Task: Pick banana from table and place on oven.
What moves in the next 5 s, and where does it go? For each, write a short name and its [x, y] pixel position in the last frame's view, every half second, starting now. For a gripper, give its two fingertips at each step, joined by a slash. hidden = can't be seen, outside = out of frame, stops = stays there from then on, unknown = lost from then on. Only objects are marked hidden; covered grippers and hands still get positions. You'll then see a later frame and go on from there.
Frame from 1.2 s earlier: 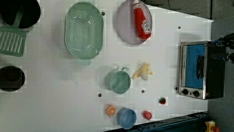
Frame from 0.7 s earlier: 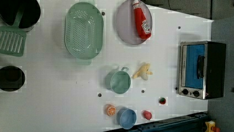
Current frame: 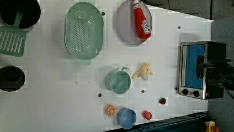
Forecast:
plush peeled banana: [143, 72] [143, 72] [143, 72] [143, 72] [143, 68] [168, 66] [204, 67] [227, 67] [230, 69] [230, 71] [230, 71]
robot gripper: [199, 65]/[208, 84] [178, 69]/[187, 84] [157, 73]/[166, 85] [135, 77]/[146, 86] [138, 73]/[142, 77] [162, 72]/[164, 76] [198, 73]/[198, 79] [220, 74]/[220, 80] [225, 74]/[226, 79] [226, 76]/[228, 81] [229, 76]/[231, 80]

